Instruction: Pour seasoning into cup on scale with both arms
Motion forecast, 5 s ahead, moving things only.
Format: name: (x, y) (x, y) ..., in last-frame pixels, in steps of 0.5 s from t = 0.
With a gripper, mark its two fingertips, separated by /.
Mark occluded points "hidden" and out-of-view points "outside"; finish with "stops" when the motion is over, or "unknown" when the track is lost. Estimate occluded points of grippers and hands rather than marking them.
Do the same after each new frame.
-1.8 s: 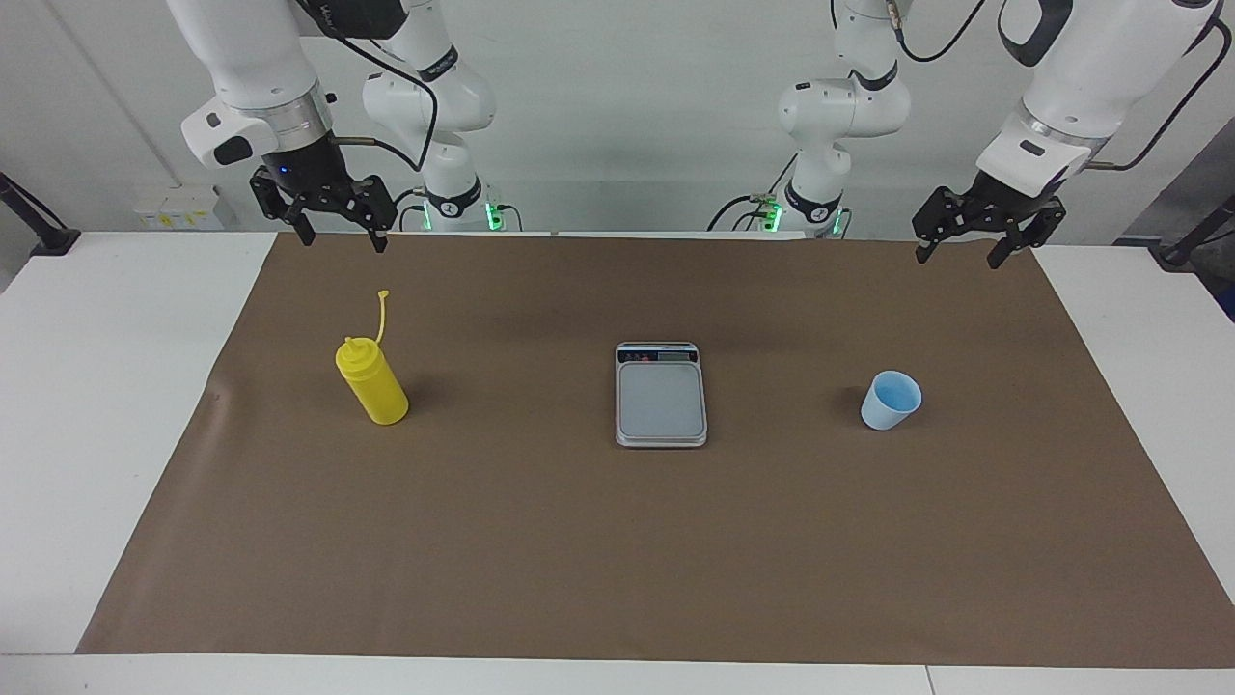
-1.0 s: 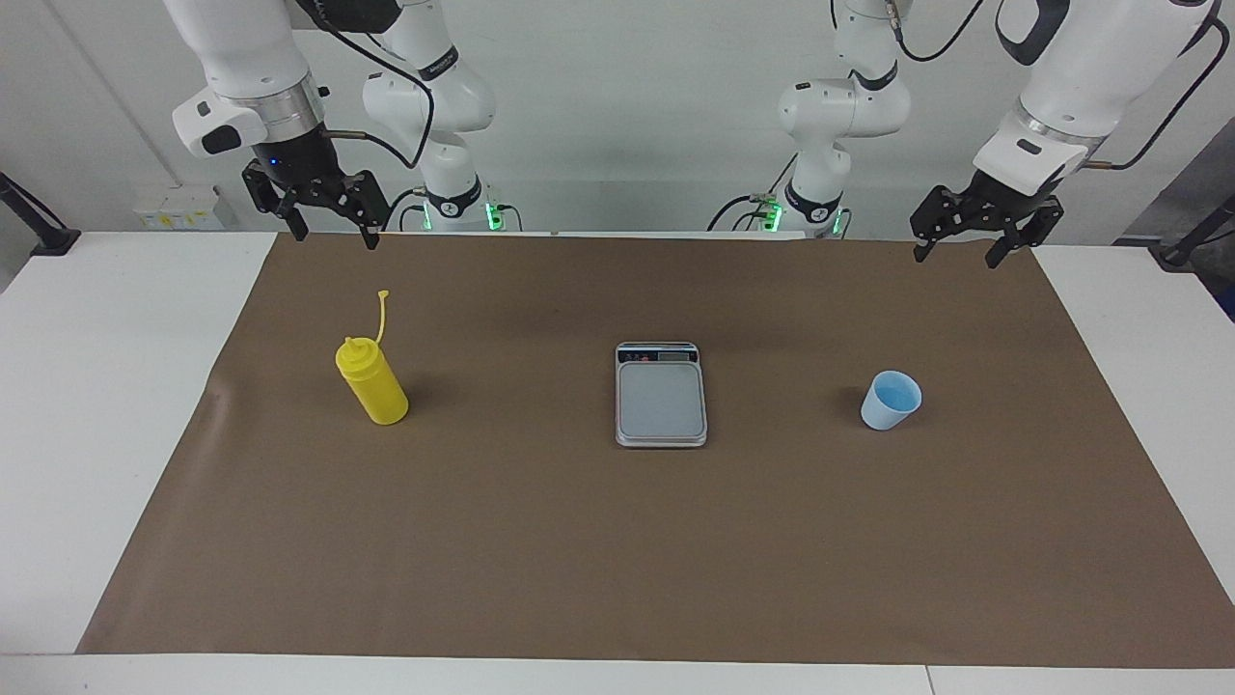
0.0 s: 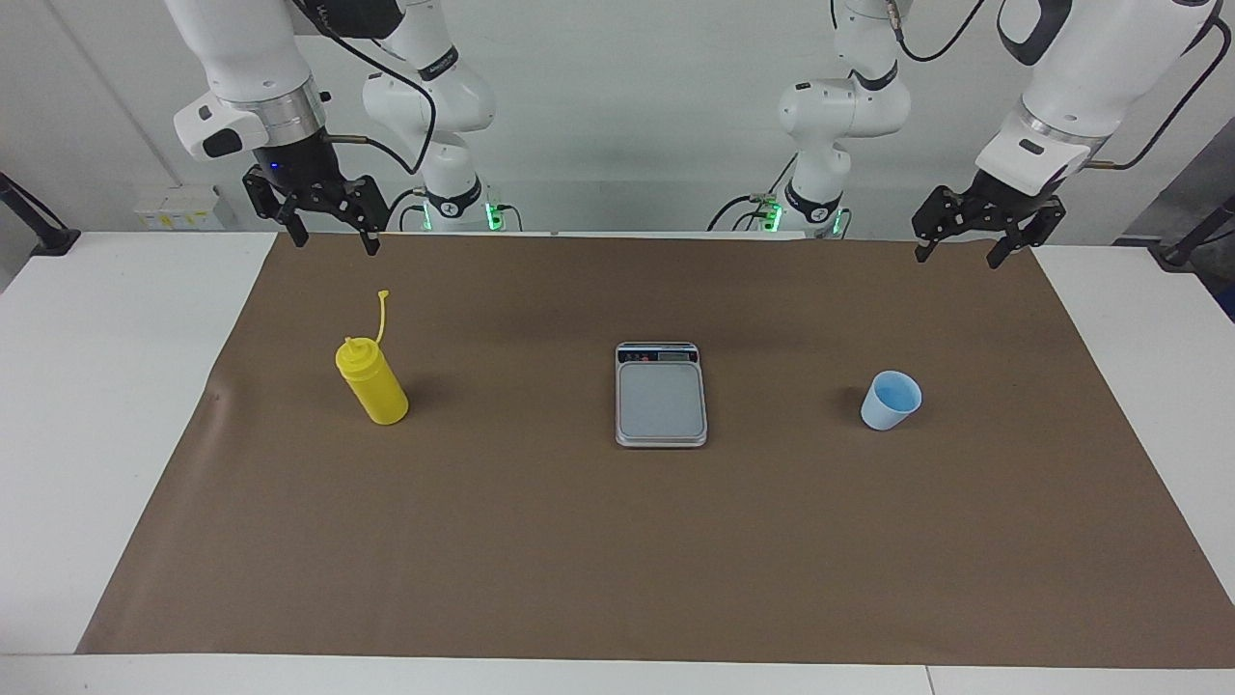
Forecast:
blue plastic cup: (890, 400) (890, 400) (890, 400) (890, 400) (890, 400) (890, 400) (890, 400) (891, 395) (888, 372) (822, 361) (729, 365)
robot's left gripper: (925, 256)/(993, 260) (936, 277)/(1003, 280) (935, 354)/(996, 353) (913, 387)/(965, 378) (897, 392)/(945, 381) (889, 392)/(936, 382) (892, 395)/(925, 388) (908, 394)/(909, 393) (932, 371)/(933, 370) (840, 362)/(841, 362) (751, 362)/(753, 362)

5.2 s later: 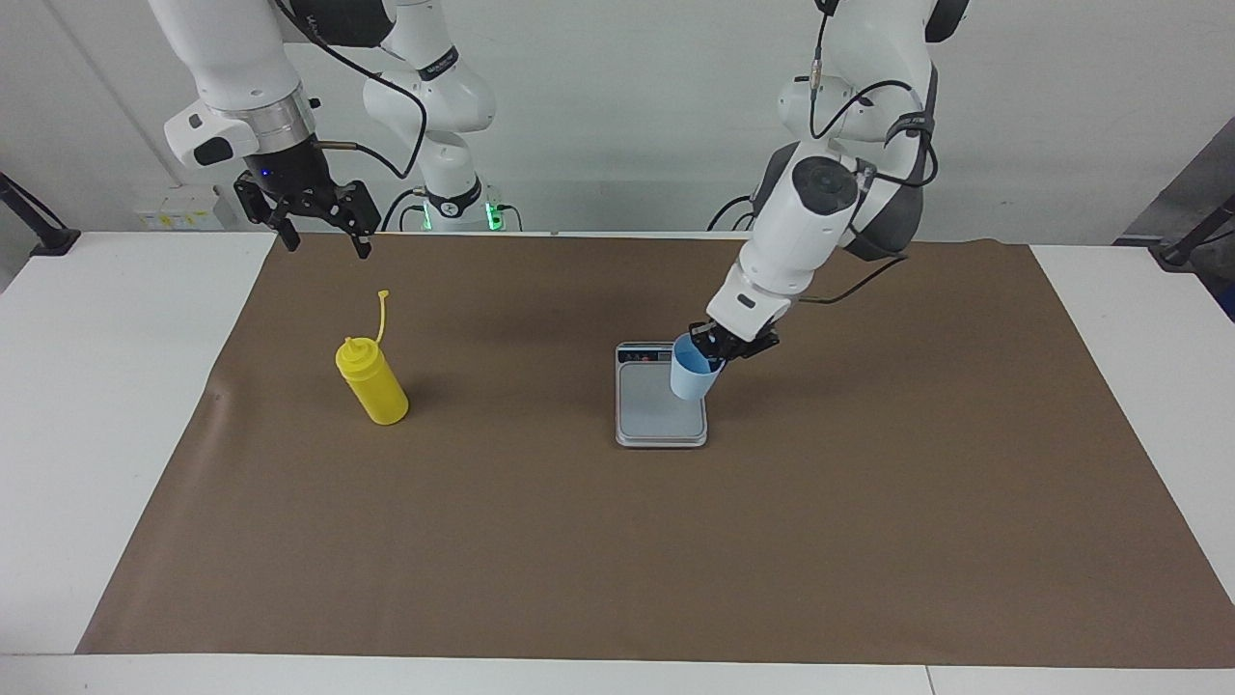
blue plastic cup: (695, 367) (673, 383) stops
robot's left gripper: (715, 370)/(717, 370) (688, 389)/(689, 389) (697, 394)/(698, 394) (691, 393)/(693, 393) (685, 391)/(687, 391) (675, 393)/(707, 393) (743, 375)/(802, 371) (834, 326)/(899, 326) (889, 299)/(954, 297) (901, 286)/(966, 282) (931, 275)/(997, 275)
robot's right gripper: (296, 246)/(362, 253) (295, 246)/(362, 252) (295, 245)/(362, 252) (295, 245)/(362, 251) (296, 245)/(363, 251) (296, 245)/(363, 251) (289, 254)/(358, 250) (265, 293)/(327, 269) (277, 329)/(329, 294) (294, 357)/(339, 319) (319, 386)/(358, 346)

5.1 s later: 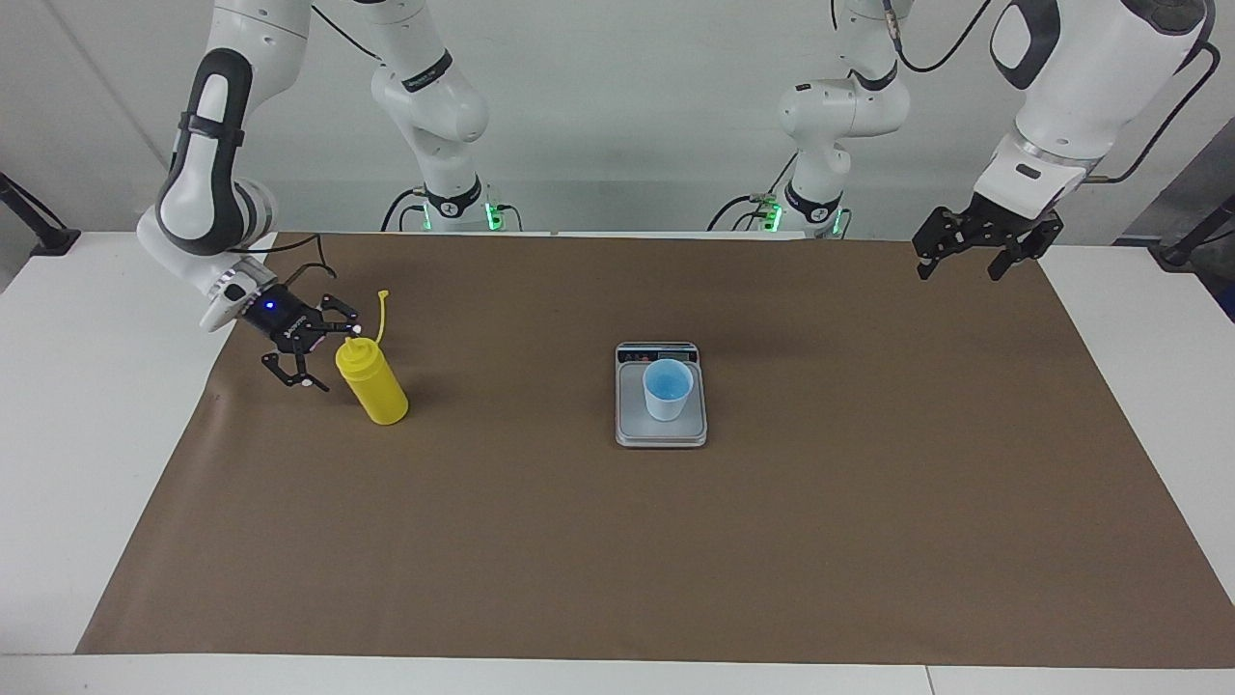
yellow squeeze bottle: (372, 380) (372, 380) (374, 381) (372, 383) (360, 386) (381, 380) (421, 394) (454, 406) (494, 412) (518, 415) (568, 421)
robot's left gripper: (928, 273)/(994, 273) (932, 262)/(998, 261) (925, 254)/(990, 255) (929, 244)/(996, 246) stops
robot's right gripper: (331, 391)/(369, 350) (351, 409)/(386, 367) (375, 414)/(407, 371) (383, 414)/(405, 385) (373, 419)/(391, 391) (392, 411)/(406, 382) (427, 424)/(438, 396) (452, 441)/(463, 414) (493, 446)/(500, 421) (515, 446)/(516, 423) (571, 452)/(561, 431)

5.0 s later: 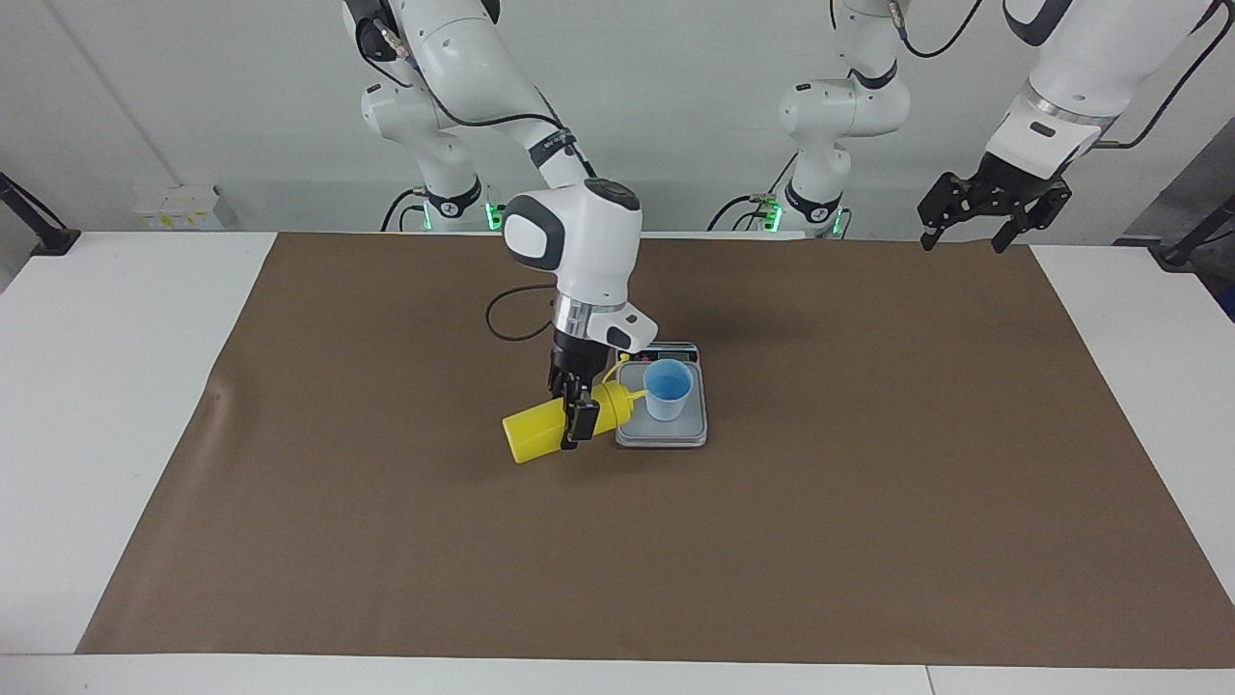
yellow squeeze bottle: (567, 421) (585, 424) (590, 423) (590, 423) (593, 420) (591, 411) (568, 405) (539, 404) (497, 406) (426, 405) (382, 388)
robot's right gripper: (568, 451)/(559, 430) (591, 455)/(574, 436) (597, 450)/(577, 433) (596, 451)/(577, 433) (600, 448)/(580, 430) (598, 442)/(579, 425) (562, 437)/(557, 416) (533, 435)/(545, 413) (497, 439)/(519, 416) (421, 438)/(444, 413) (388, 417)/(410, 392)

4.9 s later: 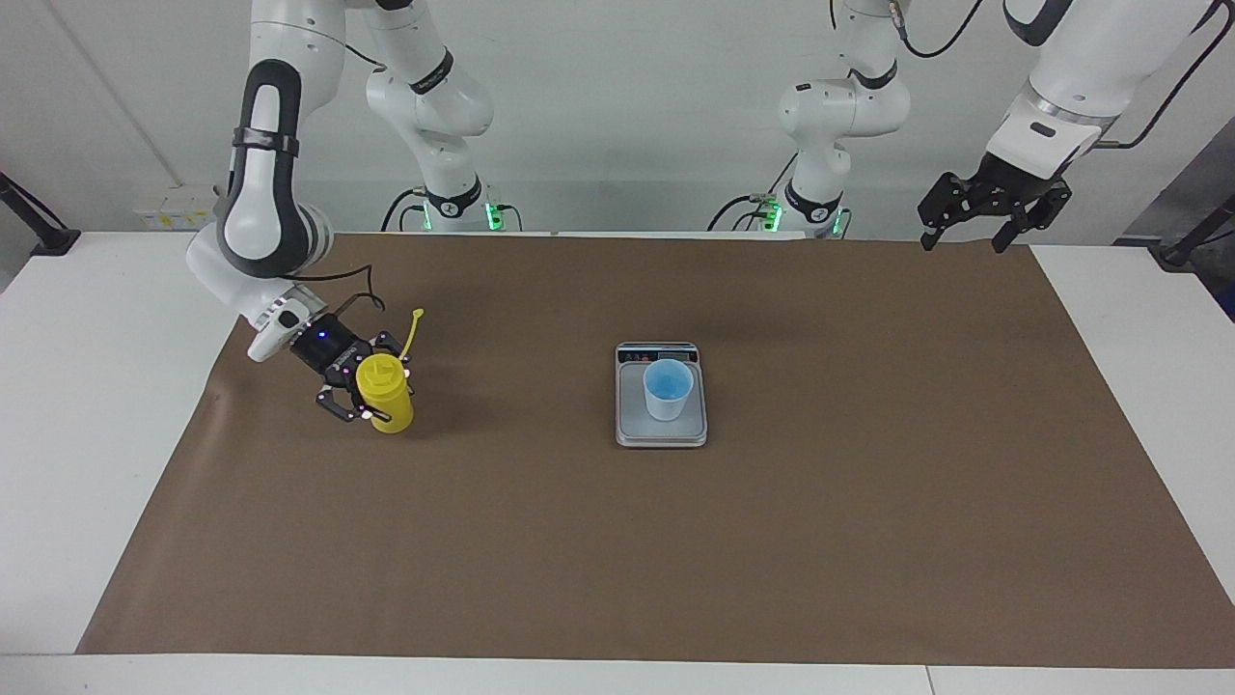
yellow squeeze bottle: (386, 392) (366, 376) stops
robot's right gripper: (392, 422)/(415, 398) (374, 403)/(395, 378) (365, 405)/(400, 362) (353, 390)/(384, 348) (295, 380)/(329, 340) (252, 359)/(295, 318) (281, 333)/(334, 296) (306, 309)/(370, 285) (291, 299)/(365, 287) (304, 285)/(378, 283) (335, 270)/(405, 272)

